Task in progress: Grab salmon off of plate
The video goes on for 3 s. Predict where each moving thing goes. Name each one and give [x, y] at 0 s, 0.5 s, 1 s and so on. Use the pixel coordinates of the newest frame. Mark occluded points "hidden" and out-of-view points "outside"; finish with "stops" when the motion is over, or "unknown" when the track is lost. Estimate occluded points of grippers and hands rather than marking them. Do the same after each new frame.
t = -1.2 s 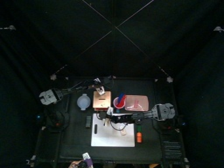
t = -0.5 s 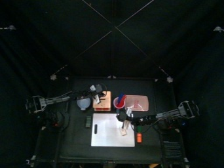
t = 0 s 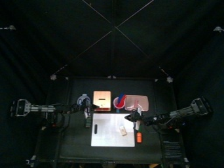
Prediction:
robot's right gripper: [128, 119] [131, 119] [132, 116] [137, 106] [137, 104] [136, 103] [136, 103]

